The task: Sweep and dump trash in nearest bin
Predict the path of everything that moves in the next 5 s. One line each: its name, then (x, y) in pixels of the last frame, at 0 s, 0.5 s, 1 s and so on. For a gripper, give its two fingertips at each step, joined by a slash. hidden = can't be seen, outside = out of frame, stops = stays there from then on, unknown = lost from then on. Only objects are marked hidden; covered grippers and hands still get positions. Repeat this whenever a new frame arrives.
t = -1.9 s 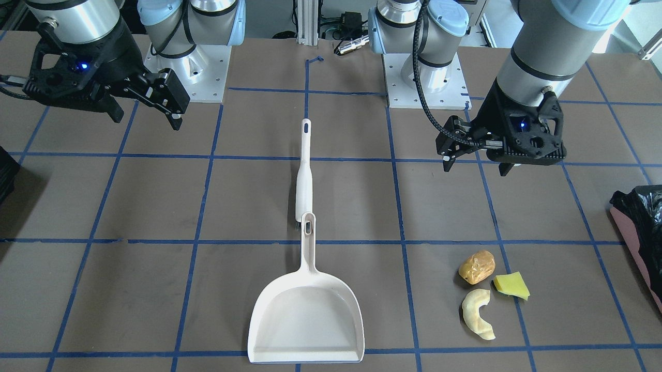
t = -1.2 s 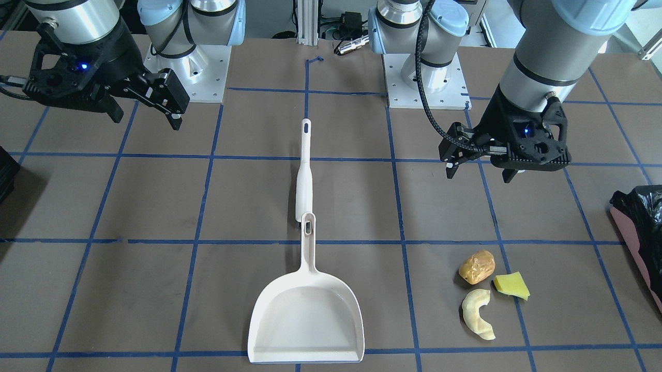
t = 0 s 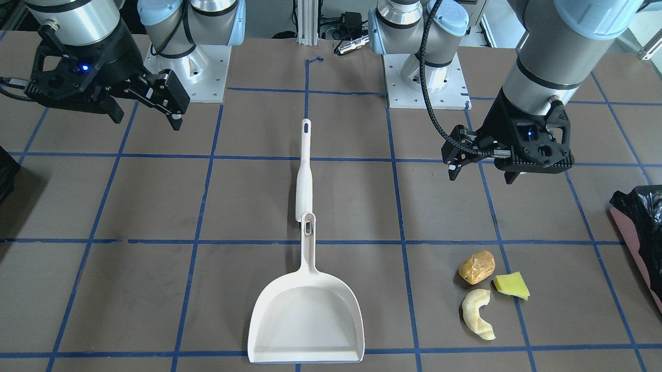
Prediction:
robot's left gripper: (503, 181)/(452, 178) (496, 182)/(448, 183) (490, 211)/(442, 214) (465, 241)/(417, 239) (435, 268)/(386, 264) (398, 283)/(349, 279) (355, 270)/(309, 267) (336, 255)/(295, 252) (332, 251)/(294, 249) (322, 246)/(291, 244) (312, 240)/(296, 239)
robot's right gripper: (176, 127)/(122, 120) (177, 127)/(124, 120) (180, 129)/(127, 121) (243, 132)/(193, 127) (284, 127)/(243, 121) (303, 137)/(267, 132) (315, 140)/(282, 136) (317, 149)/(287, 146) (318, 147)/(291, 144) (314, 146)/(296, 145) (310, 146)/(300, 145)

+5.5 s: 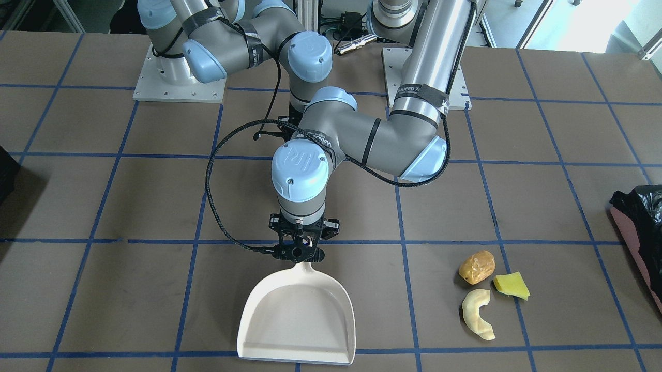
white hand brush: hidden hidden (302, 174) (301, 172) (300, 171) (301, 176) (309, 196) (317, 216) (346, 224) (381, 228) (417, 232)
white dustpan: (298, 307) (323, 309) (348, 312) (397, 305) (453, 296) (504, 286) (542, 276) (579, 266) (584, 272) (581, 282) (577, 286)
robot's left gripper: (313, 239)/(298, 238) (333, 241)/(318, 240) (378, 247)/(363, 242) (428, 251)/(414, 242) (494, 248)/(481, 236) (568, 238)/(556, 226) (615, 229)/(604, 216) (659, 244)/(650, 231) outside (661, 277)/(654, 263) (652, 281)/(645, 268)
robot's right gripper: (309, 144)/(300, 144) (309, 143)/(299, 142) (309, 141)/(300, 141) (307, 137)/(298, 136) (307, 137)/(298, 136) (307, 135)/(297, 134) (314, 148)/(304, 145) (344, 177)/(334, 172) (367, 192)/(358, 186) (411, 197)/(402, 190) (449, 199)/(440, 193)

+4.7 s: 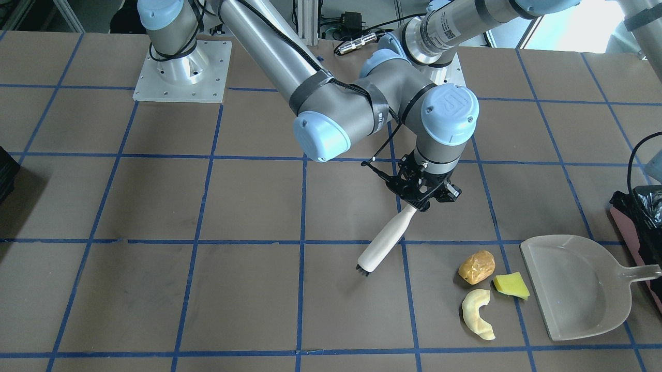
white hand brush: (394, 229) (428, 235) (444, 243) (465, 250) (490, 256) (504, 253) (518, 250) (492, 272) (463, 295) (496, 288) (522, 281)
white dustpan: (580, 285) (574, 286) (566, 284) (563, 283) (563, 283) (563, 283) (563, 283) (566, 287) (570, 290) (567, 293) (566, 295)
brown bread roll: (477, 267) (477, 267) (477, 267) (489, 269) (511, 273) (530, 272) (548, 271) (551, 274) (553, 278) stops
yellow sponge piece: (511, 285) (511, 285) (510, 284) (516, 286) (531, 290) (550, 292) (568, 294) (573, 298) (577, 303) stops
pale curved peel piece: (476, 314) (476, 314) (476, 314) (482, 316) (493, 320) (493, 321) (494, 321) (494, 321) (494, 321) (513, 318) (525, 315)
robot's left gripper: (657, 280)/(650, 266) (647, 280)/(640, 267) (636, 280)/(630, 266) (636, 279)/(629, 266) (636, 279)/(629, 266) (634, 279)/(628, 265) (634, 279)/(628, 265) (640, 282)/(633, 269) (642, 287)/(635, 273) stops
robot's right gripper: (429, 198)/(420, 191) (459, 200)/(450, 194) (477, 210)/(467, 205) (489, 213)/(479, 209) (500, 204)/(489, 204) (501, 198)/(491, 202) (502, 201)/(490, 203) (490, 231)/(479, 227) (492, 252)/(480, 248) (503, 236)/(492, 237) (512, 219)/(501, 222)

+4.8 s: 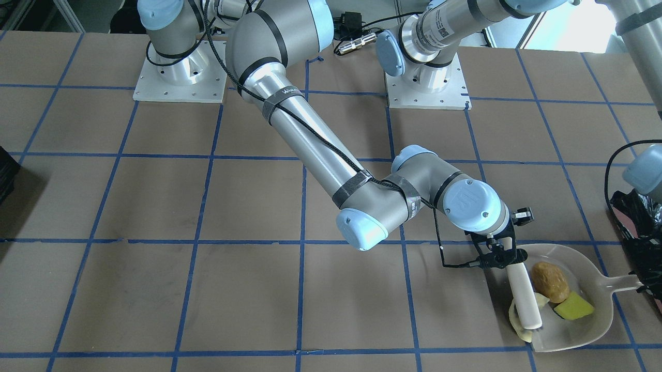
white hand brush: (519, 282) (528, 278) (516, 283) (493, 292) (509, 285) (489, 268) (431, 251) (373, 233) (326, 214) (291, 200) (260, 193)
white dustpan: (566, 295) (566, 295) (563, 295) (559, 297) (558, 298) (567, 293) (584, 284) (600, 275) (634, 265) (661, 258) hidden
brown bread roll: (549, 281) (550, 281) (547, 282) (543, 284) (545, 274) (556, 262) (570, 252) (583, 242) (617, 230) (647, 222) hidden
yellow sponge piece: (573, 306) (573, 306) (570, 307) (566, 309) (568, 304) (580, 295) (597, 286) (614, 277) hidden hidden hidden
pale curved peel piece: (525, 315) (525, 315) (523, 316) (519, 317) (537, 309) (558, 299) (573, 289) (588, 280) (626, 270) (660, 263) hidden
robot's left gripper: (639, 290)/(632, 276) (638, 290)/(631, 276) (629, 292)/(622, 278) (628, 293)/(621, 279) (628, 293)/(621, 279) (630, 293)/(622, 279) (626, 292)/(618, 278) (658, 271)/(649, 257) outside outside outside
robot's right gripper: (510, 223)/(499, 225) (514, 216)/(503, 220) (505, 228)/(493, 228) (493, 238)/(481, 237) (504, 227)/(493, 230) (505, 222)/(494, 225) (470, 230)/(458, 231) (388, 196)/(377, 195) (339, 167)/(328, 165) (303, 156)/(292, 154) (272, 147)/(262, 146)

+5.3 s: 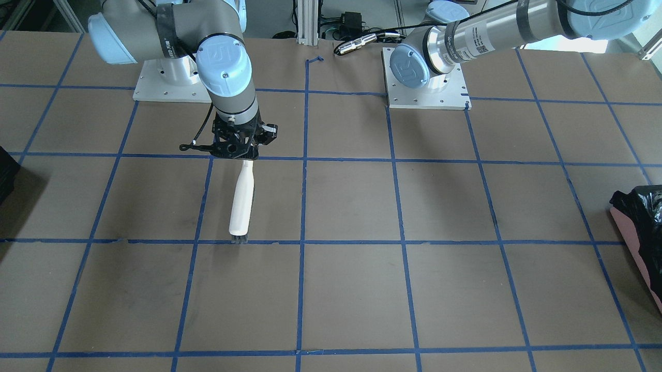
white hand brush: (244, 190) (222, 188) (222, 186) (264, 184) (300, 183) (303, 181) stops
white dustpan: hidden hidden hidden hidden hidden hidden hidden hidden hidden (661, 346) (636, 354)
robot's right gripper: (256, 147)/(246, 146) (226, 151)/(216, 150) (221, 144)/(211, 143) (269, 138)/(260, 138) (307, 148)/(298, 148) (307, 145)/(297, 145) (307, 145)/(296, 145) (319, 147)/(285, 147) (311, 146)/(269, 143) (255, 122)/(204, 117) (197, 107)/(141, 102)

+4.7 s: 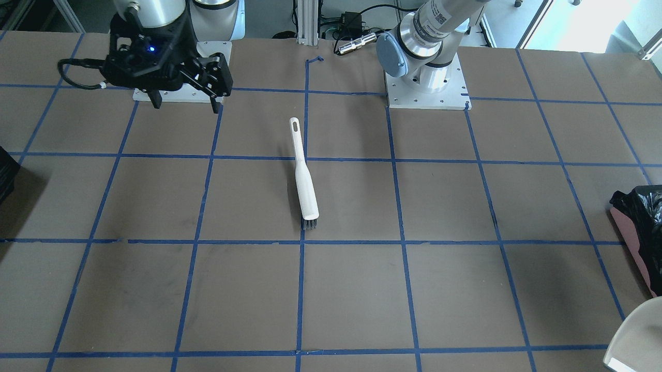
white dustpan: (661, 346) (619, 360) (574, 371) (494, 357) (413, 344) (365, 336) (340, 331) (316, 327) (305, 324) (307, 321) (306, 318)
robot's left gripper: outside outside/(660, 299) (604, 308)/(581, 301) (507, 295)/(487, 290) (435, 279)/(417, 275) (380, 254)/(364, 248) (355, 247)/(339, 243) (338, 254)/(323, 251) (328, 254)/(313, 251) (326, 252)/(311, 250) (322, 249)/(307, 247)
robot's right gripper: (220, 112)/(166, 108) (189, 110)/(132, 106) (166, 115)/(109, 109) stops

